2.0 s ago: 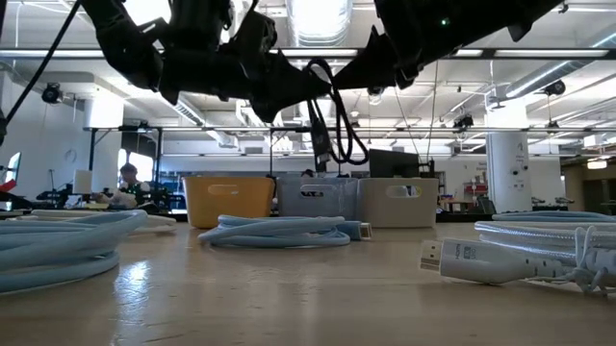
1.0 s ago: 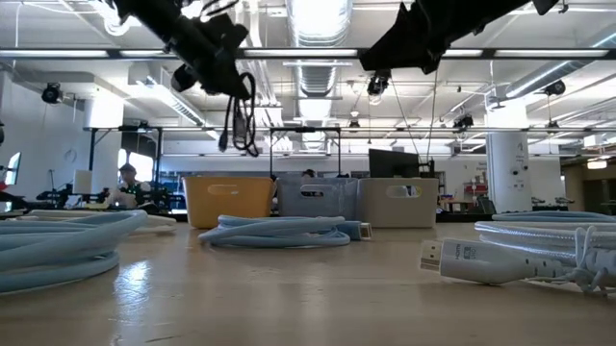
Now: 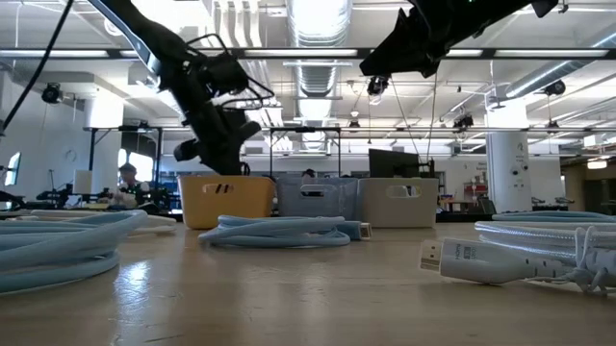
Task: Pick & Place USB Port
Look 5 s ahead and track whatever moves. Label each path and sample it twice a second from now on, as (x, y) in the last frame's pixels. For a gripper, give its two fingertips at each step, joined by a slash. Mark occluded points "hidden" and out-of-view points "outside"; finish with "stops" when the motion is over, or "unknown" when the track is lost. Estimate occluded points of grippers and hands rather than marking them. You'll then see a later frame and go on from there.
black cable: (232, 189) (227, 204) stops
coiled light blue cable: (283, 232) (283, 232) (283, 232) (283, 232) (283, 232) (283, 232) (284, 231) (289, 226) (303, 217) (321, 138) (331, 108)
robot's left gripper: (235, 181)/(237, 181) (226, 201)/(233, 201) (219, 185)/(229, 184) (220, 175)/(230, 173) (224, 140)/(233, 135) (234, 119)/(234, 115) (229, 129)/(227, 125) (230, 128)/(229, 124) (230, 127)/(229, 123) (232, 126)/(232, 122) (238, 121)/(238, 116)
robot's right gripper: (362, 71)/(363, 73) (362, 71)/(363, 73) (362, 71)/(363, 73) (362, 71)/(363, 73) (367, 77)/(368, 82) (346, 134)/(350, 140) (307, 187)/(317, 191) (305, 229)/(316, 228) (315, 233)/(318, 232) (323, 143)/(325, 143) (342, 99)/(344, 97)

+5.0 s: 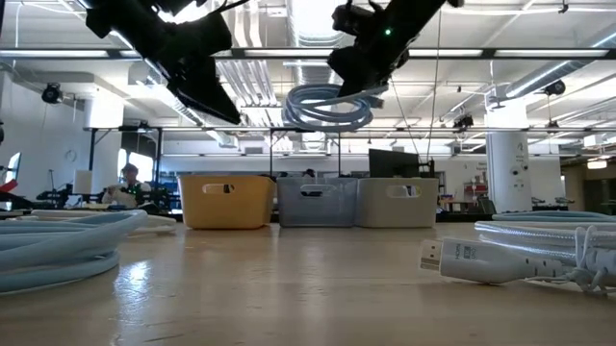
coiled light blue cable: (331, 108) (311, 146) (312, 177) (313, 190) stops
robot's right gripper: (342, 99)/(344, 97) (321, 139)/(324, 138) (321, 164)/(324, 163) (310, 180)/(316, 178) (311, 174)/(317, 174) (323, 156)/(329, 156) (360, 140)/(365, 142) (414, 151)/(420, 153) (487, 175)/(496, 177) (545, 216)/(555, 215) (540, 213)/(549, 214)

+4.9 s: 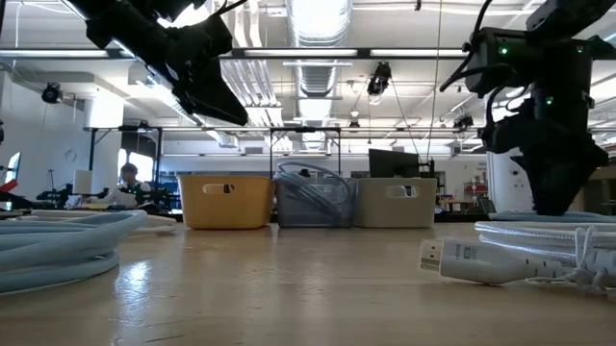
coiled light blue cable: (554, 223) (554, 223) (552, 222) (533, 208) (486, 174) (435, 133) (373, 91) (339, 103) (308, 134) (300, 158) (305, 167)
robot's right gripper: (546, 217)/(555, 218) (538, 209)/(547, 211) (534, 228)/(543, 231) (520, 229)/(524, 231) (483, 194)/(483, 194) (419, 114)/(419, 114) (367, 63)/(367, 63) (331, 82)/(331, 82) (300, 105)/(300, 105) (288, 124)/(288, 124) (300, 144)/(301, 145)

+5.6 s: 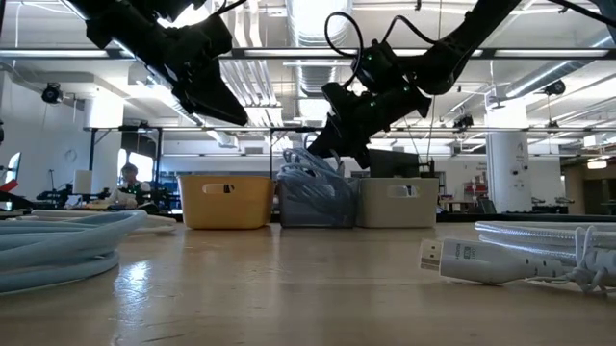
coiled light blue cable: (53, 251) (53, 251) (53, 251) (53, 251) (53, 251) (53, 251) (53, 251) (53, 251) (68, 249) (127, 225) (244, 185)
robot's left gripper: (243, 122)/(245, 117) (243, 122)/(244, 117) (243, 122)/(244, 117) (243, 122)/(244, 116) (243, 120)/(244, 114) (229, 100)/(220, 87) (164, 178)/(141, 168) (99, 236)/(63, 230) (118, 250)/(92, 251) (188, 215)/(186, 216) (250, 171)/(250, 172)
robot's right gripper: (306, 155)/(307, 156) (303, 150)/(304, 151) (302, 149)/(305, 153) (304, 147)/(310, 155) (323, 115)/(328, 126) (338, 97)/(340, 112) (340, 90)/(340, 106) (340, 90)/(339, 105) (345, 100)/(344, 115) (336, 91)/(335, 106) (334, 78)/(332, 95)

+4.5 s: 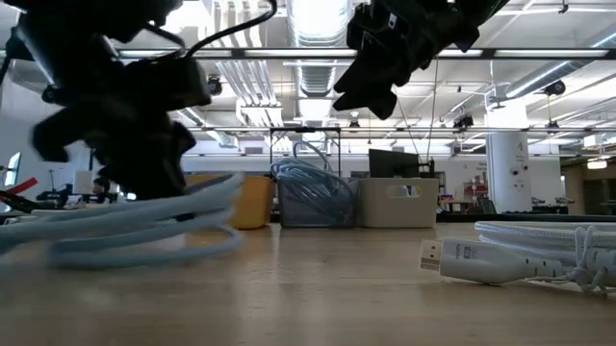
coiled light blue cable: (127, 225) (244, 185) (296, 154) (322, 136) (323, 139) (322, 142) (328, 141) (354, 136) (358, 96) (324, 120) (316, 159)
robot's left gripper: (188, 215)/(186, 216) (250, 171)/(250, 172) (282, 140)/(283, 140) (300, 116)/(301, 116) (303, 111)/(305, 111) (304, 110)/(306, 110) (301, 111)/(308, 112) (298, 114)/(308, 115) (298, 114)/(308, 115) (299, 119)/(307, 120) (296, 124)/(304, 126)
robot's right gripper: (336, 91)/(335, 106) (334, 78)/(332, 95) (330, 85)/(331, 100) (329, 93)/(331, 106) (336, 107)/(337, 112) (338, 112)/(338, 113) (339, 114)/(339, 114) (366, 106)/(366, 107) (373, 73)/(374, 74) (340, 99)/(340, 100) (331, 151)/(332, 151)

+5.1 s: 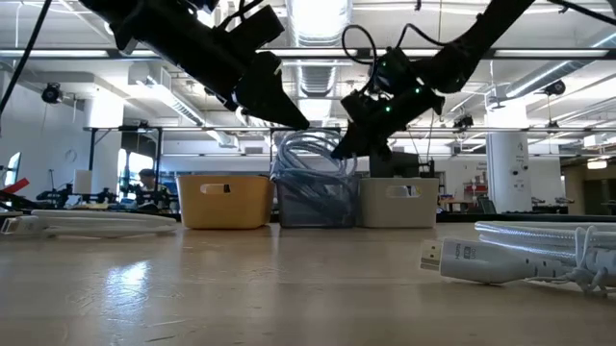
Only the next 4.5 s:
robot's right gripper: (331, 157)/(331, 158) (329, 160)/(329, 160) (329, 160)/(329, 160) (326, 153)/(326, 154) (318, 143)/(323, 147) (321, 151)/(328, 155) (339, 94)/(343, 101) (407, 96)/(398, 111) (494, 128)/(471, 148) (548, 237)/(515, 239)

